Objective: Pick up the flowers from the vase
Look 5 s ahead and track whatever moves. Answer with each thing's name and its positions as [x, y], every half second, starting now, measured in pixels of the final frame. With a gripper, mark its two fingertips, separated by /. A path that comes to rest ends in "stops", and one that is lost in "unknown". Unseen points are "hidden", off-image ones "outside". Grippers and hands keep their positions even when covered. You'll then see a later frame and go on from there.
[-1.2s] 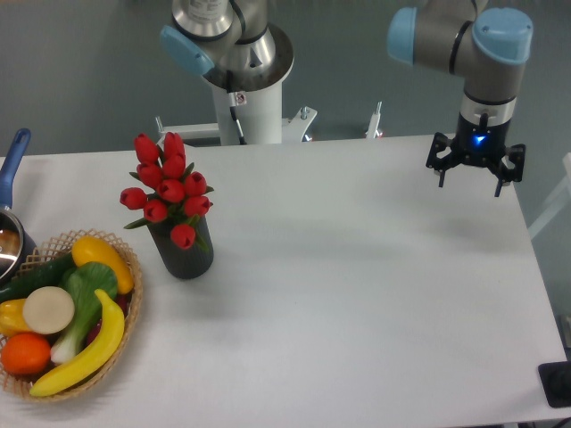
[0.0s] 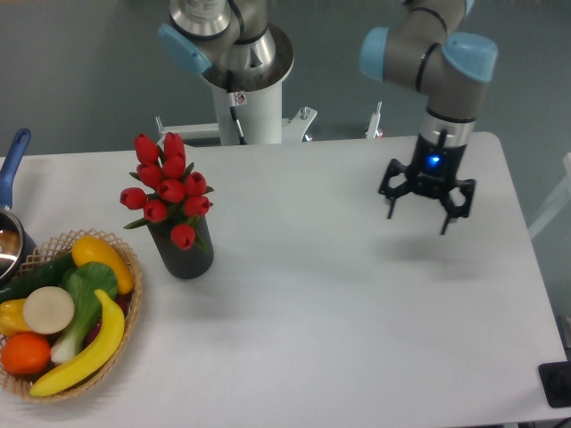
red tulip bouquet: [170, 193] [170, 193] [170, 193] [169, 193] [168, 192] [166, 189] [159, 180] [165, 163] [171, 145] [178, 128] [205, 117]
gripper: [440, 233]/[391, 219] [342, 232]/[297, 208] [261, 213]/[219, 181] [207, 206]/[172, 170] [187, 204]/[163, 177] [179, 199]/[179, 199] [179, 193]/[179, 193] [176, 176]/[176, 176] [187, 157]/[187, 157] [191, 139]/[191, 139] [195, 129]/[195, 129]

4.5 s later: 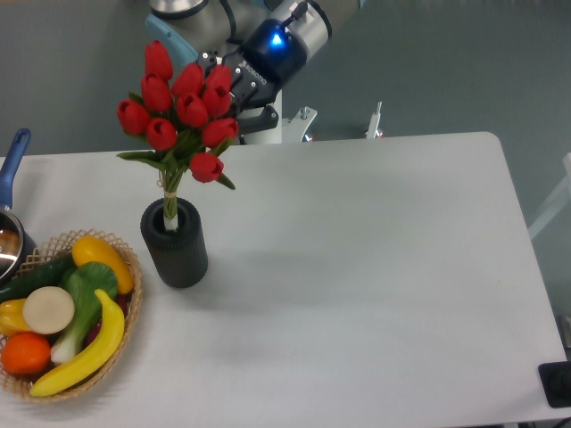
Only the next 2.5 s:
red tulip bouquet: [178, 128] [205, 117] [253, 117] [355, 151] [397, 192] [408, 215]
gripper: [191, 139]/[191, 139] [195, 129]/[195, 129] [267, 123]/[267, 123] [363, 162]/[363, 162] [402, 180]/[402, 180] [420, 200]/[420, 200]

